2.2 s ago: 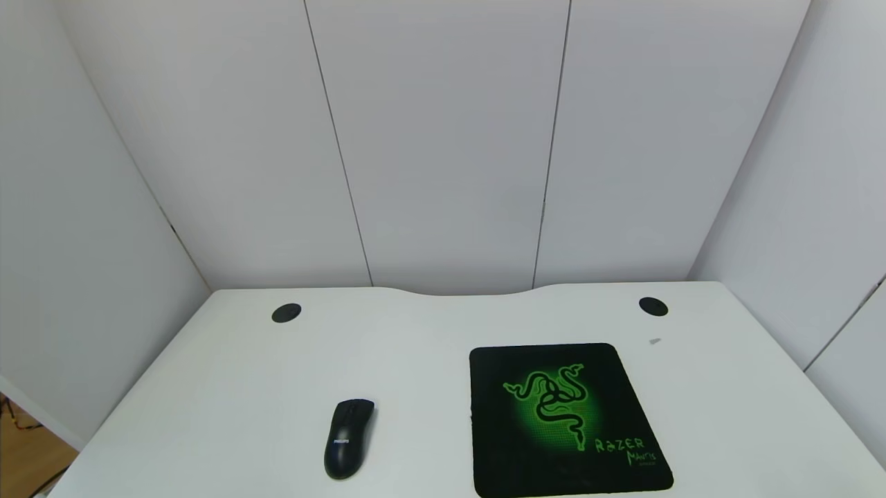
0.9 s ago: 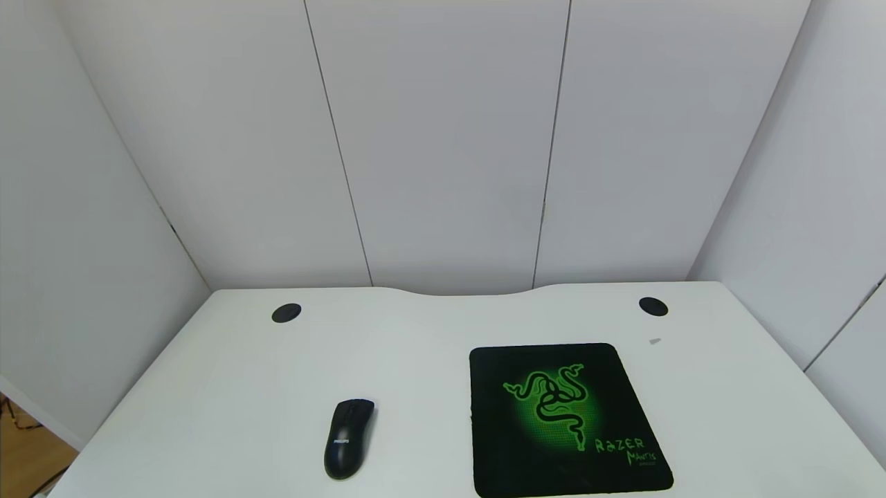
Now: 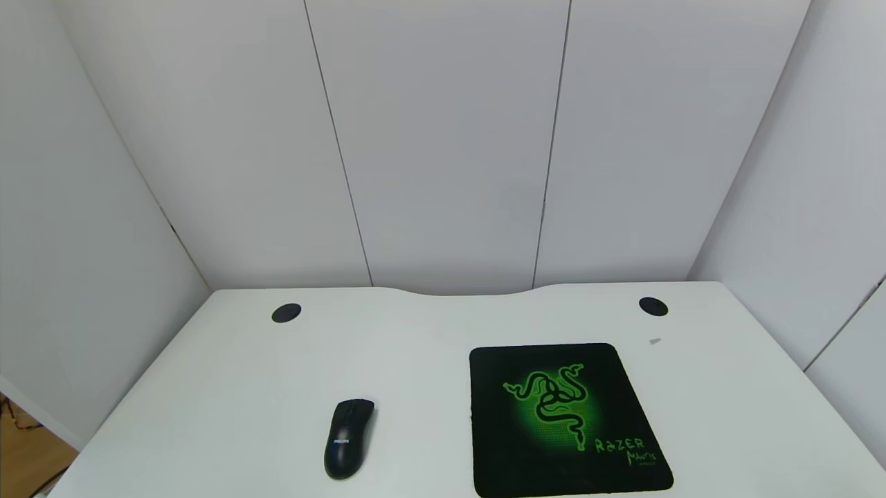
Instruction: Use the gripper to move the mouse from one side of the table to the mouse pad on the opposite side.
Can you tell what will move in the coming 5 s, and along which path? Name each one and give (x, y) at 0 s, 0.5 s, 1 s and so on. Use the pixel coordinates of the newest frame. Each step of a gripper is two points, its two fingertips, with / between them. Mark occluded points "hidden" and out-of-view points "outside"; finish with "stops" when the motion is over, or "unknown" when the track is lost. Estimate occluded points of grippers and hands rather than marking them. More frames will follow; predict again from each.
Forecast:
robot's left gripper: outside outside outside/(34, 452) (20, 419)/(129, 423) (121, 403)/(216, 400) (207, 403)/(291, 399) (259, 406)/(335, 402) (289, 420)/(358, 415) (300, 428)/(365, 423) (302, 435)/(367, 430) (319, 432)/(355, 429)

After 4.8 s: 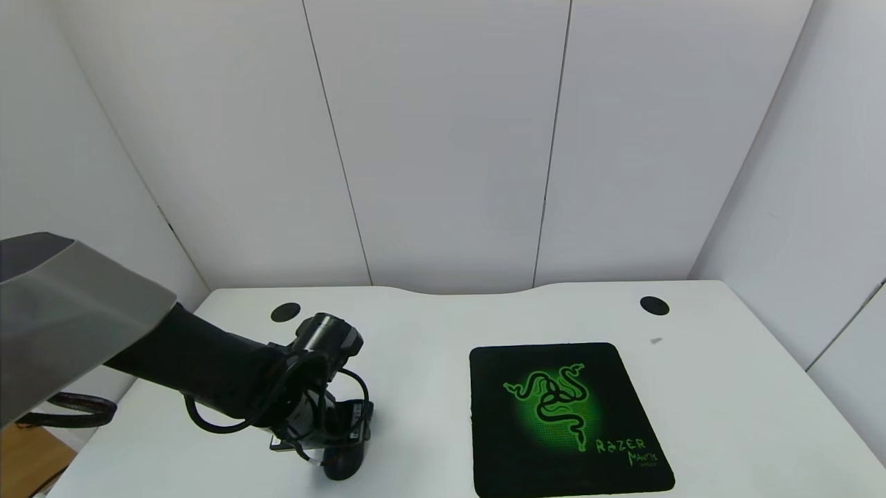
black computer mouse: (347, 439) (343, 440) (341, 440) (338, 433) (387, 418) (429, 420) (464, 432) (491, 438) (505, 436) (518, 433) (521, 430)
robot's left gripper: (311, 431)/(361, 428) (321, 432)/(354, 430) (320, 432)/(353, 429) (314, 425)/(350, 421) (362, 404)/(399, 399) (408, 407)/(445, 403) (443, 418)/(480, 413) (472, 422)/(508, 418) (498, 415)/(531, 410) (504, 421)/(535, 417) (504, 423)/(534, 418)

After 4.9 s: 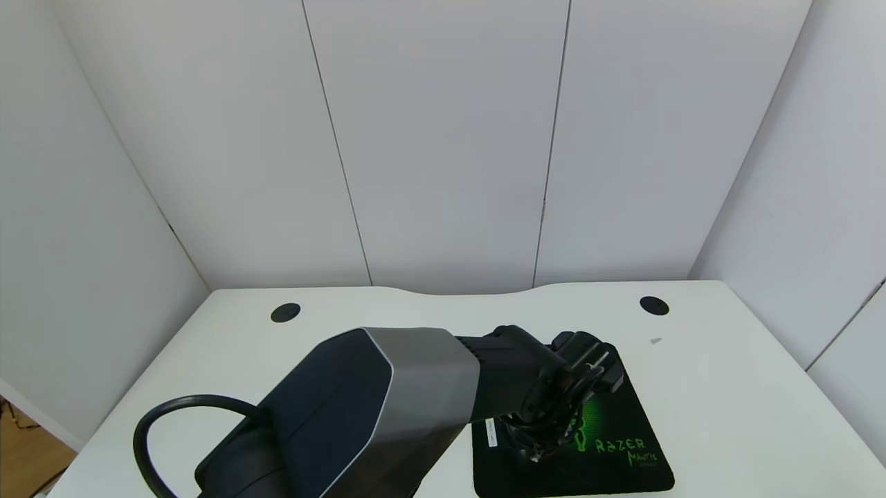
robot's left gripper: (505, 424)/(536, 420) (503, 422)/(533, 418) (493, 421)/(541, 415) (489, 421)/(545, 413) (484, 406)/(545, 399) (419, 339)/(475, 326) (323, 297)/(381, 282) (229, 282)/(294, 270) (145, 276)/(224, 269) (61, 301)/(155, 303) outside/(39, 398)

